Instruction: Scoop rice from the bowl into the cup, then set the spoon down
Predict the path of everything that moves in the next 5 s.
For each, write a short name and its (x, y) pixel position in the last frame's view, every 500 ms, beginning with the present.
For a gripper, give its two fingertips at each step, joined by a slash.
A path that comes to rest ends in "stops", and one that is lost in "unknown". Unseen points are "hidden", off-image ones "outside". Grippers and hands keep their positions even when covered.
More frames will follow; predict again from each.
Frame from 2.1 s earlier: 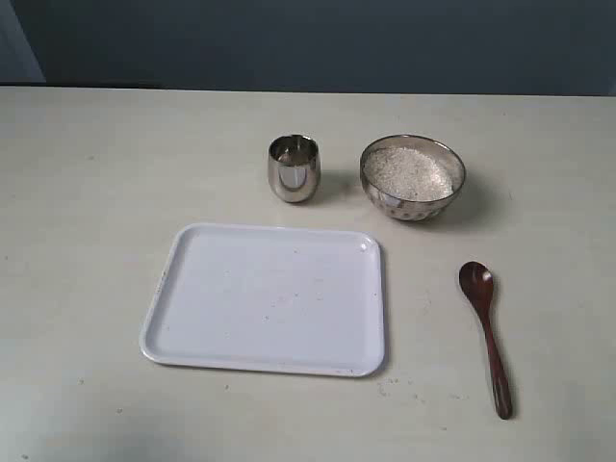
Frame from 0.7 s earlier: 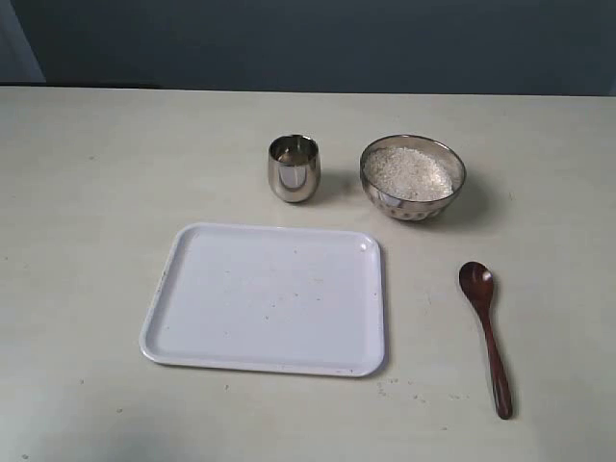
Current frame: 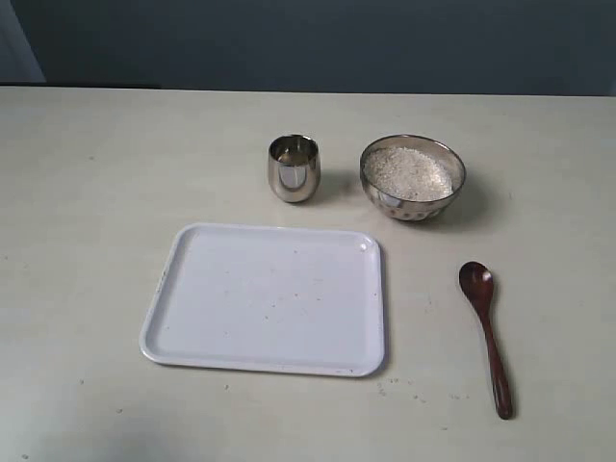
robot's right gripper: outside outside outside (582, 104)/(599, 106) outside (591, 204)/(591, 204) (558, 244)/(558, 244) (516, 273)/(553, 270) (494, 339)/(535, 343) (472, 358)/(512, 361) (476, 377)/(513, 378)

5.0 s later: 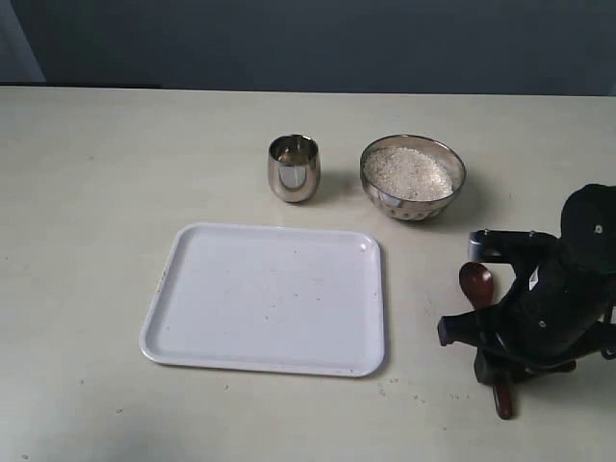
dark red wooden spoon: (488, 335) (494, 337) (518, 261) (532, 152) (489, 159) (451, 166) (439, 174) (436, 179) (434, 181) (443, 182) (454, 183)
robot's right gripper: (476, 377)/(513, 378) (494, 382)/(512, 381) (538, 303)/(555, 295) (568, 180)/(577, 164) (493, 170)/(497, 155) (494, 175)/(497, 160) (472, 187)/(474, 173) (469, 201)/(472, 186) (463, 203)/(467, 188) (462, 205)/(466, 190) (484, 206)/(491, 193)

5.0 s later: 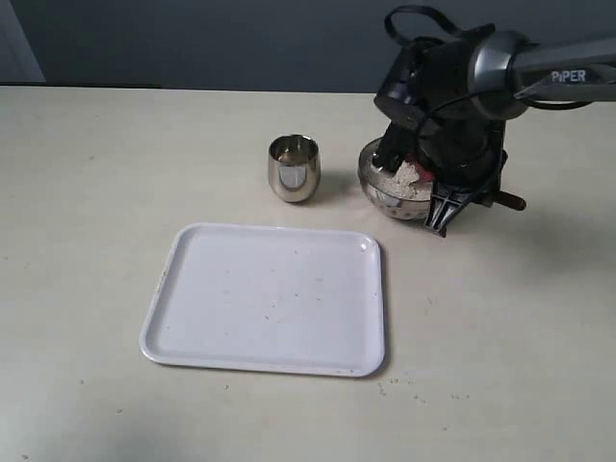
dark red wooden spoon: (454, 183) (441, 186) (449, 182) (422, 163) (395, 143) (371, 129) (360, 133) (348, 136) (341, 136) (340, 130) (341, 129)
robot's right gripper: (484, 206)/(491, 193) (468, 212)/(476, 200) (471, 212)/(480, 201) (465, 203)/(476, 193) (437, 175)/(448, 166) (387, 155)/(398, 146) (364, 170)/(373, 159) (365, 167)/(373, 155) (366, 157)/(374, 145) (360, 149)/(367, 136) (362, 147)/(368, 133)

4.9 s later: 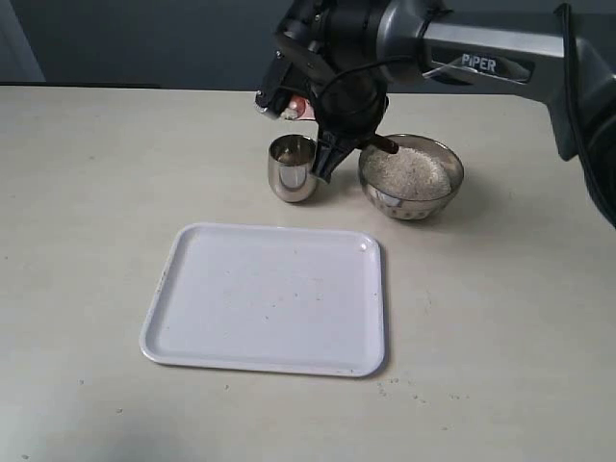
dark red wooden spoon: (339, 124) (350, 150) (351, 144) (343, 136) (348, 138) (348, 137) (350, 140) (347, 140) (345, 138) (344, 140) (342, 149)
robot's right gripper: (361, 147)/(368, 133) (380, 170)/(385, 157) (382, 165)/(387, 152) (367, 153)/(372, 138) (381, 151)/(386, 137) (380, 142)/(385, 127) (382, 143)/(386, 128) (372, 141)/(376, 126) (368, 134)/(373, 119) (367, 129)/(371, 114) (380, 156)/(387, 142)

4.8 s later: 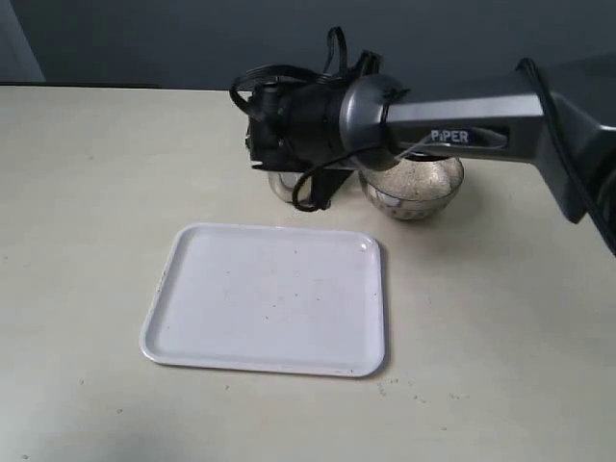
dark red wooden spoon: (343, 144) (342, 157) (367, 116) (371, 111) (298, 232) (276, 278) (264, 290) (256, 293) stops
robot's right gripper: (366, 144)/(371, 129) (366, 178)/(373, 165) (370, 190)/(378, 177) (405, 119)/(421, 107) (315, 278)/(325, 267) (292, 320)/(302, 310) (318, 347)/(324, 342) (368, 198)/(368, 198) (447, 147)/(447, 146) outside outside

